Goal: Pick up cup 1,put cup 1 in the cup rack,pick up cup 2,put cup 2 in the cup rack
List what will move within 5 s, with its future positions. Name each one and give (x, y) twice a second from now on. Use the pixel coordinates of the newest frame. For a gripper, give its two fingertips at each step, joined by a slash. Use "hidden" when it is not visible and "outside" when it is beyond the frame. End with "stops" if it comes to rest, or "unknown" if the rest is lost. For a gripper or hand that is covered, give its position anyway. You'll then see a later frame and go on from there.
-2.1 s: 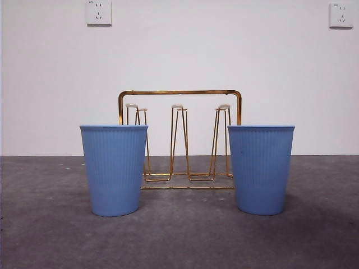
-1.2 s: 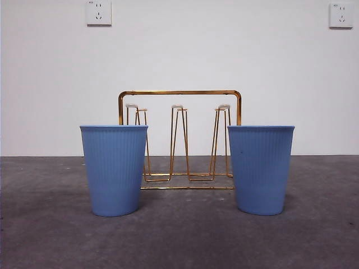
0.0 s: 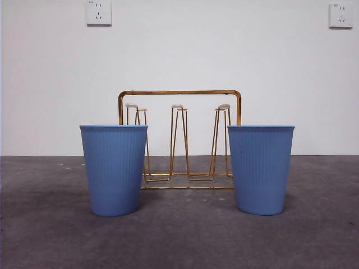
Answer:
blue ribbed cup: (261, 168) (261, 168) (260, 167) (256, 161) hidden hidden hidden hidden hidden hidden hidden
right gripper: outside (278, 68)/(329, 91) (264, 134)/(295, 139) (279, 139)/(284, 139) outside outside outside outside outside outside outside

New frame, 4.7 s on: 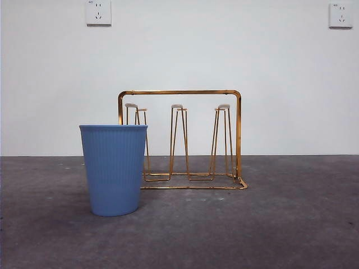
blue ribbed cup: hidden hidden hidden hidden (232, 5) (233, 40) (221, 72) (226, 98) (227, 123) (227, 137) (227, 137)
left gripper: outside outside outside outside outside (214, 19)/(248, 11) (204, 55)/(237, 51) (209, 81)/(241, 78) (210, 103)/(242, 103) (211, 116)/(243, 117) (210, 120)/(245, 122)

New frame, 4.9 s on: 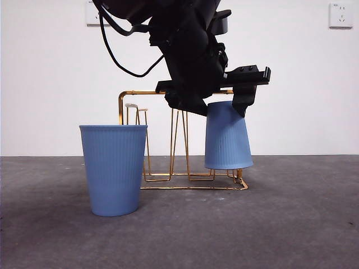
blue ribbed cup: (114, 168) (114, 168) (114, 168) (114, 168) (114, 168) (114, 168) (114, 168) (114, 168) (114, 168) (102, 160) hidden
left gripper: (211, 116)/(244, 117) (204, 137)/(248, 139) (205, 156)/(256, 156) (226, 133)/(286, 116) outside outside outside outside outside outside outside
right gripper: outside outside outside outside outside outside (177, 0)/(213, 7) (148, 60)/(189, 73) (122, 136)/(154, 149) (132, 143)/(140, 146) outside

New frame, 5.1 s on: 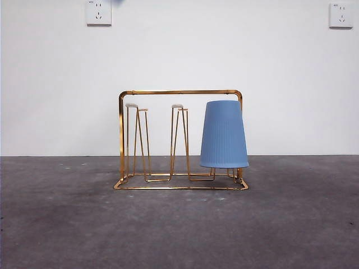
blue ribbed cup: hidden hidden hidden hidden hidden hidden hidden hidden hidden (126, 1) (125, 29)

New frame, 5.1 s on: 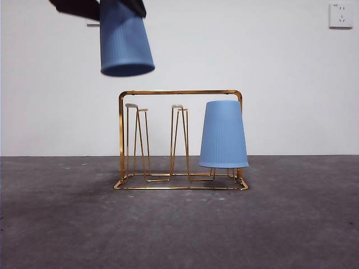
blue ribbed cup: (125, 40) (132, 75) (136, 108) (135, 132) (132, 134) stops
left gripper: (108, 21)/(145, 16) (118, 59)/(153, 57) (123, 91)/(156, 93) (124, 115)/(157, 119) (121, 118)/(155, 122) (116, 126)/(152, 128) (103, 139)/(143, 136) (83, 109)/(127, 98) (68, 38)/(112, 0) outside outside

